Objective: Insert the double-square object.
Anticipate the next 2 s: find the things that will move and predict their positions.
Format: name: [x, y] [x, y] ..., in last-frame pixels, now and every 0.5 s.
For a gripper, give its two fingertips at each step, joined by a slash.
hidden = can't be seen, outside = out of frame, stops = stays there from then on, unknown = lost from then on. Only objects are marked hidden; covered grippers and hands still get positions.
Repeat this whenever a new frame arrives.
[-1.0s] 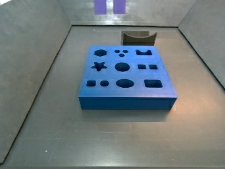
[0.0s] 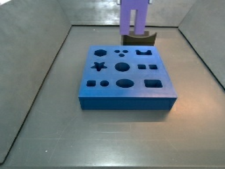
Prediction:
purple double-square peg: [134, 13] [147, 18] [152, 31] [152, 40] [152, 48]
robot gripper: [119, 4]/[150, 3] [133, 15]/[163, 14] [139, 31]/[167, 28] [140, 41]/[166, 39] [141, 49]/[165, 47]

